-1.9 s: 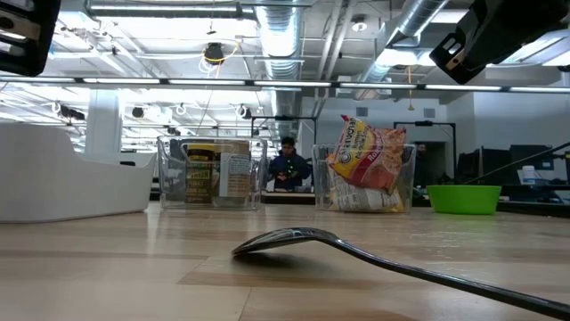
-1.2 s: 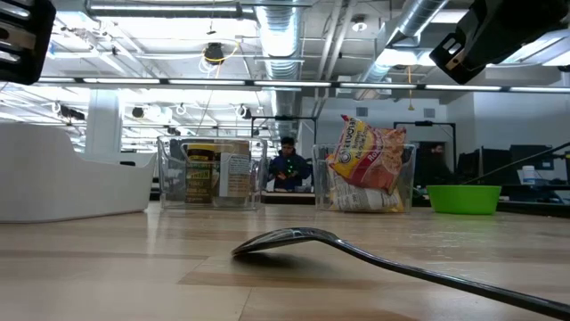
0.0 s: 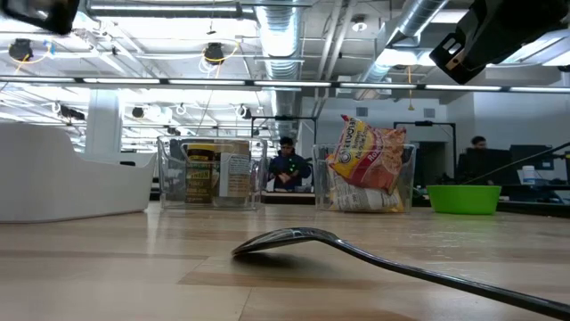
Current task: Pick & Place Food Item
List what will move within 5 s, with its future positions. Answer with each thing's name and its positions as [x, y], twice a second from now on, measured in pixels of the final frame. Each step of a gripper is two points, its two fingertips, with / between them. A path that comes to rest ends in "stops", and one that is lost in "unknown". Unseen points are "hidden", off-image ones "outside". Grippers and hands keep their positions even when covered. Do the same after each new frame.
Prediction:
green tea box: hidden hidden hidden [217, 70] [203, 106] [191, 136] [190, 150] [190, 159] [195, 163] [198, 164] [192, 178]
robot's left gripper: outside outside outside [210, 77]/[211, 74] [193, 108]/[194, 106] [196, 123]/[196, 123] [192, 140]/[193, 139] [190, 146]/[191, 146] [197, 151]/[199, 151] stops

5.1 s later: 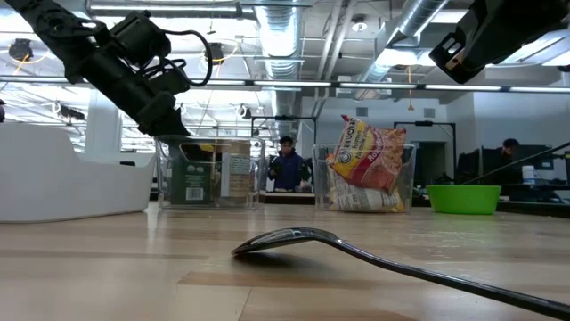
robot's left gripper: [197, 152]/[199, 152] [202, 139]/[204, 138] [204, 94]/[206, 90] [204, 47]/[201, 41] outside outside outside outside stops
robot's right gripper: [469, 65]/[469, 65] [469, 65]/[469, 65] [469, 65]/[469, 65] [467, 62]/[467, 62] outside outside outside outside [336, 7]/[336, 7] [318, 45]/[318, 45] [311, 39]/[311, 39]

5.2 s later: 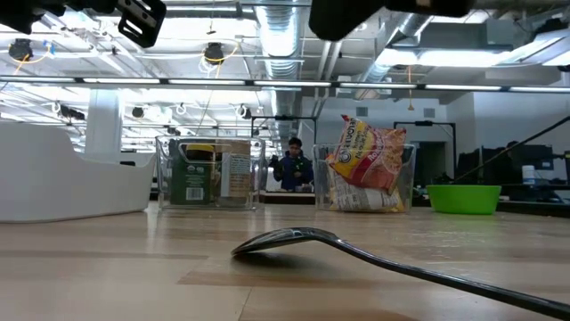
metal spoon: [414, 270] [414, 270] [414, 270] [414, 270] [414, 270] [414, 270] [414, 270] [416, 253] [432, 156] [421, 73] [383, 68]
robot's right gripper: [327, 43]/[327, 43] [372, 99]/[372, 99] [364, 114]/[374, 124] [374, 183]/[393, 189] [403, 216]/[420, 218] [508, 300]/[506, 285] outside outside [481, 177]/[481, 177] [444, 76]/[444, 76] [398, 43]/[398, 43]

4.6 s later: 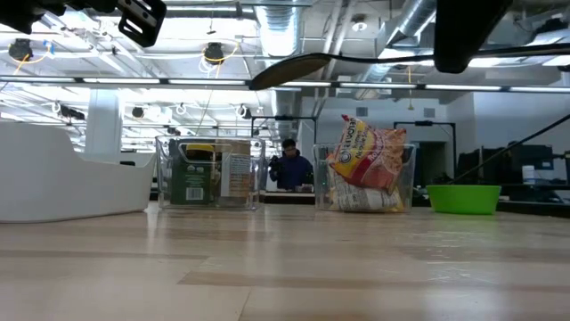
metal spoon: [419, 60] [374, 70] [326, 80] [272, 97] [297, 167] [371, 146] [371, 95] [322, 36] hidden hidden hidden
robot's right gripper: [445, 75]/[445, 75] [410, 84]/[410, 84] [399, 135]/[399, 135] [293, 116]/[294, 116] [329, 193]/[330, 193] [395, 157]/[395, 157] [391, 107]/[391, 108] [336, 50]/[336, 50] outside outside outside

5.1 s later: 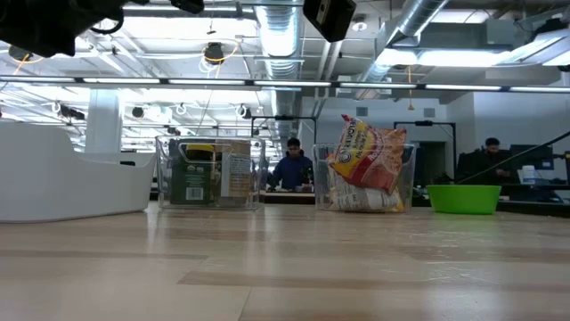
metal spoon: hidden hidden hidden hidden hidden hidden [179, 12] [154, 58] [129, 83] [111, 103] [96, 118]
robot's left gripper: outside outside outside outside outside outside outside [148, 43]/[148, 42] [128, 71]/[128, 71] [110, 82]/[110, 82] [91, 107]/[91, 107]
robot's right gripper: outside outside outside outside outside outside outside outside/[276, 25] stops

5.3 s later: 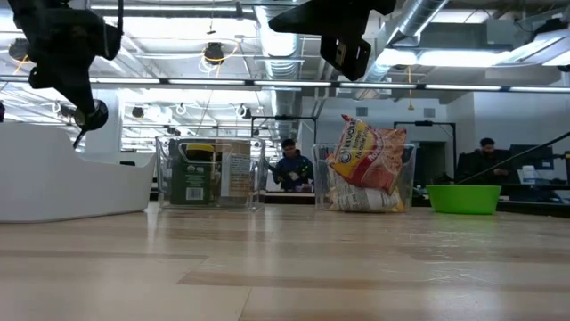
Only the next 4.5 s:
metal spoon: [87, 127] [82, 143] [83, 143] hidden hidden hidden hidden hidden hidden hidden
robot's left gripper: [93, 112]/[93, 112] [87, 125]/[88, 125] [88, 125]/[88, 125] [86, 127]/[88, 124] [147, 91]/[147, 89] [201, 5]/[201, 5] [196, 17]/[196, 17] stops
robot's right gripper: outside/[275, 25] outside/[276, 24] outside/[276, 24] outside/[276, 23] outside/[275, 24] [284, 40]/[285, 60] [277, 85]/[277, 86] [294, 25]/[294, 25] outside outside

